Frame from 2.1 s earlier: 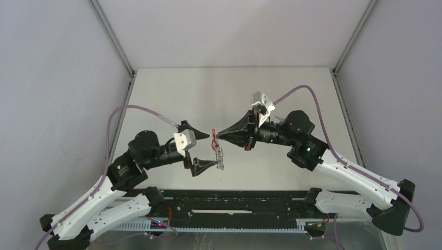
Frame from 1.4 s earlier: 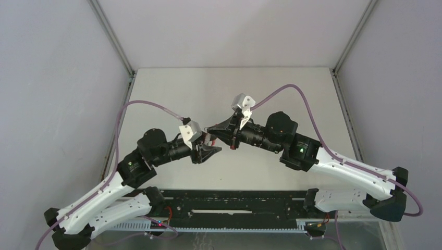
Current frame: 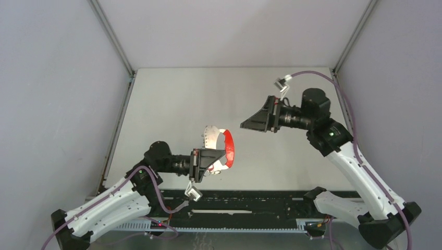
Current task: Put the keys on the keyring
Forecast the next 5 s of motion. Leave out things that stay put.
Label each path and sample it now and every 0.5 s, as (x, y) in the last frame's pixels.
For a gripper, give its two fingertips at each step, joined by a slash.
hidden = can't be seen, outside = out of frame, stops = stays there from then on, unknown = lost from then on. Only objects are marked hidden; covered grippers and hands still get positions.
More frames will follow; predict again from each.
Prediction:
metal keyring plate with red handle: (218, 148) (218, 150) (217, 151) (221, 151) (239, 146) (238, 150) (237, 153) (236, 155) stops
key with red tag: (208, 172) (209, 172) (209, 173) (209, 173) hidden hidden hidden (235, 173) (229, 175) (229, 171) hidden
robot's left gripper: (225, 153)/(225, 153) (224, 156)/(224, 156) (224, 157)/(224, 157) (225, 157)/(225, 156) (214, 147)/(212, 157) (213, 130)/(216, 149) (224, 146)/(222, 154) (224, 150)/(223, 152) (225, 151)/(225, 153) (221, 136)/(221, 148) (223, 140)/(223, 150)
robot's right gripper: (241, 125)/(249, 125) (234, 134)/(240, 133) (221, 139)/(224, 136) (219, 141)/(219, 141) (245, 139)/(245, 139) (241, 147)/(241, 147) (241, 150)/(241, 150) (239, 150)/(239, 150) stops

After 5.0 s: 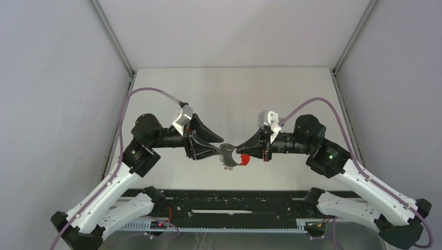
metal keyring plate with red handle: (233, 155) (232, 157) (231, 159) (229, 162) (224, 161) (221, 157) stops
key with red tag: hidden hidden (228, 180) (227, 183) (218, 182) (214, 180) (216, 178) (216, 175) hidden hidden (218, 177)
robot's left gripper: (223, 140)/(223, 150) (222, 142)/(222, 148) (222, 150)/(222, 150) (221, 154)/(221, 154) (221, 151)/(220, 160) (216, 142)/(217, 151) (217, 142)/(217, 152) (216, 140)/(217, 149) (216, 136)/(218, 144) (214, 135)/(217, 147) (217, 143)/(217, 149)
robot's right gripper: (236, 149)/(236, 149) (234, 150)/(234, 150) (233, 153)/(233, 153) (230, 156)/(230, 156) (224, 154)/(224, 154) (223, 149)/(223, 149) stops

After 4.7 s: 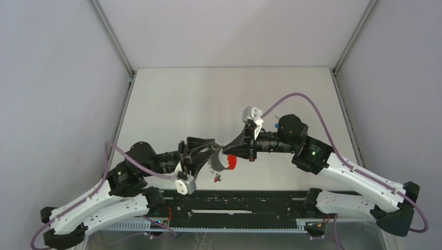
key with red tag: (218, 177) (219, 177) (220, 178) hidden hidden (222, 174) (224, 175) (225, 176) (228, 179) (227, 178) (225, 175)
robot's left gripper: (216, 141)/(217, 150) (217, 144)/(217, 147) (217, 147)/(217, 148) (218, 146)/(218, 146) (217, 142)/(217, 142) (214, 129)/(218, 143) (214, 136)/(216, 144) (212, 145)/(209, 165) (218, 151)/(217, 161) (217, 153)/(217, 155) (217, 152)/(216, 156)
robot's right gripper: (223, 150)/(223, 150) (222, 151)/(222, 151) (223, 152)/(223, 152) (223, 152)/(223, 152) (223, 150)/(223, 150) (224, 152)/(224, 152) (225, 156)/(225, 156) stops

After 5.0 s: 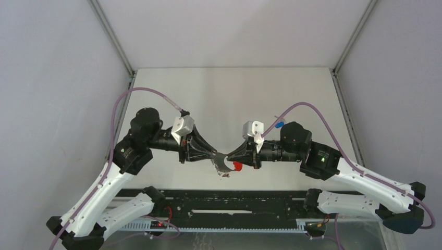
metal keyring plate with red handle: (225, 162) (225, 164) (224, 167) (224, 169) (225, 172) (225, 179) (224, 181) stops
key with red tag: (225, 175) (223, 182) (223, 184) (223, 185) (225, 190) (224, 195) (225, 197) stops
robot's left gripper: (216, 153)/(216, 156) (216, 155)/(216, 156) (215, 157)/(214, 160) (211, 151)/(210, 160) (204, 147)/(203, 158) (207, 155)/(205, 166) (210, 158)/(208, 168) (212, 162)/(211, 170) (211, 165)/(211, 168) (211, 167)/(211, 167) (210, 169)/(210, 169)
robot's right gripper: (227, 157)/(227, 157) (227, 158)/(227, 158) (227, 160)/(227, 160) (227, 162)/(227, 162) (227, 165)/(227, 165) (227, 171)/(227, 171) (226, 173)/(226, 173) (223, 171)/(223, 171) stops

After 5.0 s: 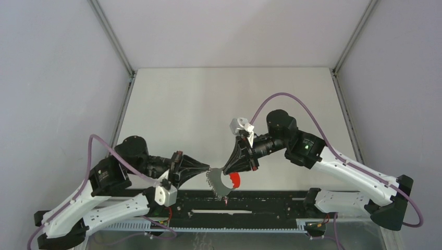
metal keyring plate with red handle: (222, 182) (216, 170) (222, 166) (218, 167) (219, 167) (220, 167) (222, 168) (219, 169) stops
key with red tag: (226, 200) (212, 189) (228, 184) (218, 187) (218, 184) (218, 186) (223, 186) (220, 192) (216, 189) (220, 185) (214, 191)
robot's left gripper: (210, 169)/(210, 169) (214, 165)/(214, 165) (218, 160)/(218, 160) (219, 160)/(219, 160) (218, 161)/(218, 161) (215, 154)/(215, 162) (217, 159)/(217, 164) stops
robot's right gripper: (223, 170)/(223, 170) (223, 164)/(223, 153) (222, 159)/(223, 148) (220, 164)/(220, 156) (219, 161)/(219, 161) (224, 159)/(224, 159) (221, 159)/(221, 159) (219, 163)/(219, 163) stops

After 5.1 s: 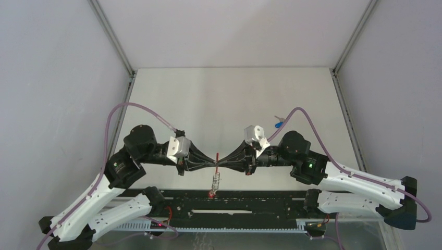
metal keyring plate with red handle: (217, 171) (216, 171) (219, 180) (218, 176) (217, 169) stops
key with red tag: (211, 194) (218, 193) (226, 199) (225, 192) (225, 184) (224, 183) (218, 187) (220, 185) stops
robot's right gripper: (216, 164)/(216, 164) (216, 164)/(216, 164) (216, 163)/(216, 163) (221, 164)/(221, 155) (220, 169)/(220, 161) (216, 166)/(216, 160) (214, 162)/(214, 162) (222, 155)/(222, 155) (219, 159)/(219, 159) stops

